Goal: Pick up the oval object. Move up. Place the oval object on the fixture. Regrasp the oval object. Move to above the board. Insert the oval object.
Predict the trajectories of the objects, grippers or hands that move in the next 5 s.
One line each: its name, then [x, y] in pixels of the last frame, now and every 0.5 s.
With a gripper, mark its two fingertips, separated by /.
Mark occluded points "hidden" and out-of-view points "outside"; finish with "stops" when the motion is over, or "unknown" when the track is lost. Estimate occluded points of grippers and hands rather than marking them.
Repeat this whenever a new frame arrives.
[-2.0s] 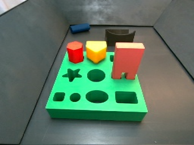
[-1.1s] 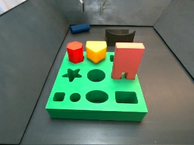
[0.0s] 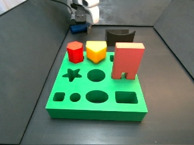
blue oval peg: [80, 28] [80, 29] [80, 30] [80, 30] [80, 22] [80, 13] [79, 2] [82, 1] [86, 1] [95, 1] [105, 0]
gripper: [89, 33]/[79, 28] [86, 31]/[82, 29] [85, 32]/[81, 30] [86, 32]/[82, 30] [87, 25]/[82, 23] [87, 16]/[82, 14] [86, 5]/[81, 4] outside outside outside [111, 1]/[102, 1]

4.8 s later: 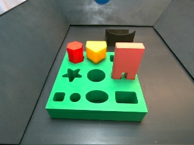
blue oval peg: [102, 1] [109, 0] [115, 1] [120, 3] [120, 18] [120, 29] [120, 32] stops
gripper: [108, 0]/[98, 0] [115, 2]/[106, 2] [121, 2]/[112, 2] [125, 9]/[116, 9] [123, 24]/[115, 24] [123, 35]/[116, 35] [128, 36]/[111, 35] [131, 25]/[113, 24] [133, 13]/[114, 13] [138, 1]/outside [139, 2]/outside

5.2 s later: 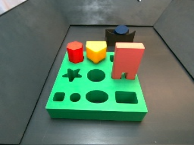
blue oval peg: [120, 32] [120, 32] [120, 32] [120, 32] [120, 32] [120, 32] [120, 32] [120, 32] [120, 32] [120, 16] [118, 4]
gripper: [138, 1]/outside [137, 0]/outside outside outside outside [130, 14]/[111, 13] [128, 26]/[110, 26] [128, 32]/[111, 33] [123, 32]/[115, 33] [125, 17]/[117, 17] [126, 1]/outside

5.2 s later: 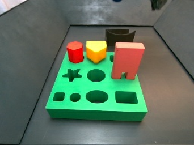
blue oval peg: [117, 0] hidden hidden hidden hidden [90, 2] [91, 20] [97, 47] [98, 67] [98, 80] [94, 85]
gripper: outside outside outside outside outside outside [105, 8]/[84, 8] [108, 45]/[88, 45] [108, 66]/[90, 66] [107, 77]/[90, 77] [103, 82]/[87, 82]

